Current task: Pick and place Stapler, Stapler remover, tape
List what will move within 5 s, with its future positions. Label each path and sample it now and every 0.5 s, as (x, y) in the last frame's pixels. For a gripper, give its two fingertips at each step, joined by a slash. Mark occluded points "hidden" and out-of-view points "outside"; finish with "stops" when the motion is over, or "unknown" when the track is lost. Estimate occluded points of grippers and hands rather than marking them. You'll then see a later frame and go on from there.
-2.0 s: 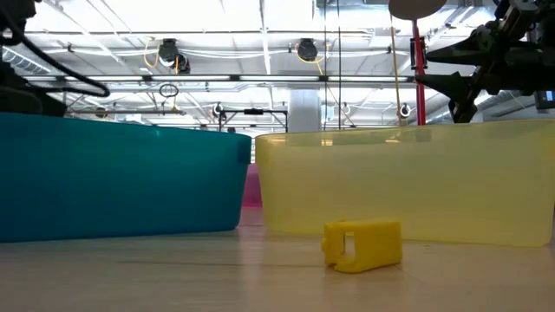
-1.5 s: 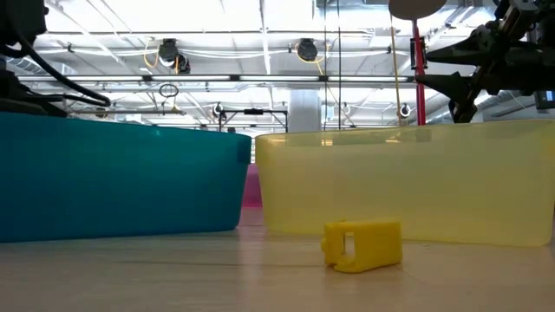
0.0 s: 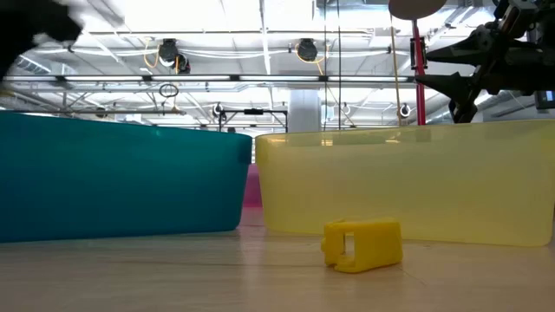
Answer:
small yellow staple remover: (4, 90) (138, 103) (271, 115) hidden hidden hidden hidden hidden hidden hidden hidden
robot's left gripper: outside (196, 40)/(201, 36) (275, 120)/(280, 117) (278, 158)/(285, 155) (276, 159)/(287, 154) (276, 161)/(291, 152) (265, 167)/(281, 159) (218, 91)/(233, 75) (56, 40)/(48, 18) outside outside

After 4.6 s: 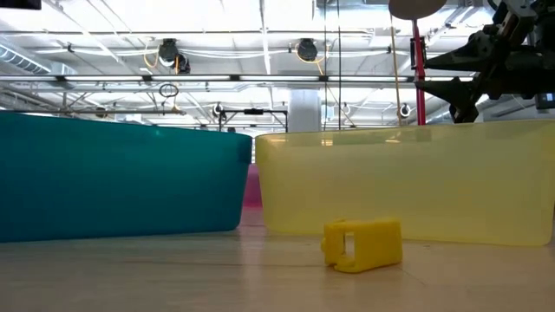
green mini stapler: hidden hidden hidden hidden hidden hidden hidden (66, 47) (161, 48) hidden hidden
robot's left gripper: outside outside outside outside outside outside outside (91, 51)/(99, 44) (206, 84)/(211, 80) (244, 159)/(250, 156) (250, 177)/(255, 176)

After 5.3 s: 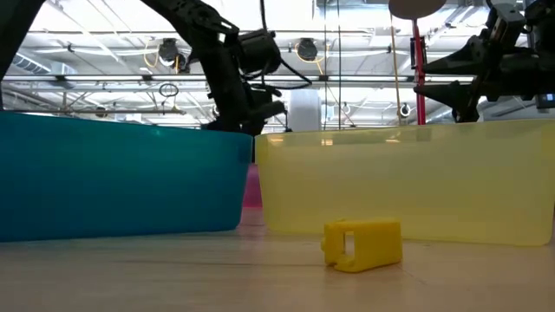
robot's left gripper: (254, 164)/(259, 163) (236, 174)/(238, 174) (238, 176)/(241, 176) (237, 165)/(243, 165) (214, 98)/(225, 84) outside outside outside outside outside outside

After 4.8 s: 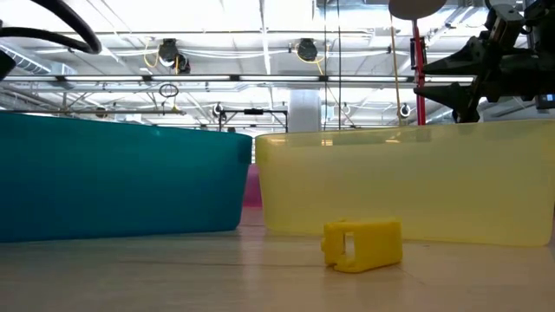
small dark green stationery item: hidden hidden (161, 29) (243, 62) (289, 102) hidden hidden hidden hidden hidden hidden
robot's left gripper: outside outside (133, 40)/(140, 36) (259, 52)/(263, 49) (294, 138)/(299, 135) (273, 164)/(278, 162) (280, 171)/(286, 169) (280, 177)/(285, 175) (277, 178)/(286, 175) (273, 179)/(289, 173) (283, 121)/(296, 106)
robot's right gripper: (420, 76)/(417, 94) (420, 77)/(417, 94) (420, 77)/(417, 94) (420, 85)/(418, 101) (420, 86)/(418, 102) (421, 90)/(419, 106) stops

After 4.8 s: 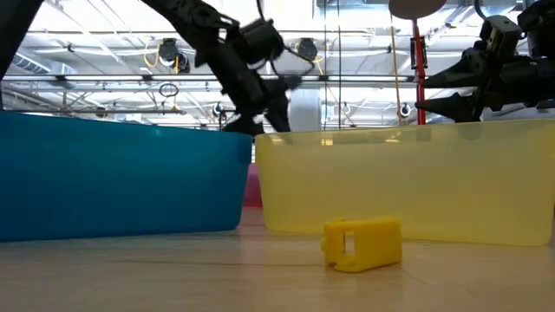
robot's left gripper: (278, 154)/(293, 144) (289, 67)/(298, 44) (285, 15)/outside (289, 7)/outside (160, 16)/outside outside (56, 22)/outside (44, 24)/outside (45, 23)/outside (51, 24)/outside (55, 26)/outside
robot's right gripper: (420, 90)/(419, 107) (420, 90)/(419, 107) (420, 90)/(419, 107) (425, 50)/(419, 70) outside outside outside outside outside/(308, 31) (320, 44)/(293, 80) (338, 146)/(306, 161)

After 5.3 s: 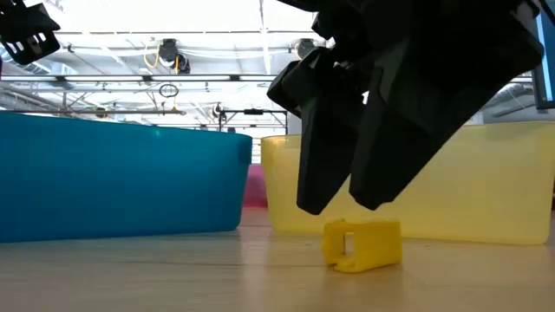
yellow mini stapler: (362, 246) (370, 245) (361, 242) hidden (265, 40) hidden hidden hidden hidden hidden hidden
robot's left gripper: (55, 26)/outside (56, 26)/outside (60, 27)/outside (61, 24)/outside (68, 22)/outside (95, 30)/(86, 0) (102, 35)/(97, 6) (104, 40)/(101, 13) (103, 40)/(100, 13) (102, 40)/(98, 13) (98, 41)/(92, 13)
robot's right gripper: (328, 148)/(300, 161) (350, 165)/(320, 174) (362, 217)/(337, 215) (288, 18)/(280, 35) outside (292, 115)/(293, 115) (296, 150)/(299, 151) (292, 153)/(296, 154) (294, 148)/(302, 150) (358, 121)/(363, 124) (385, 157)/(391, 156)

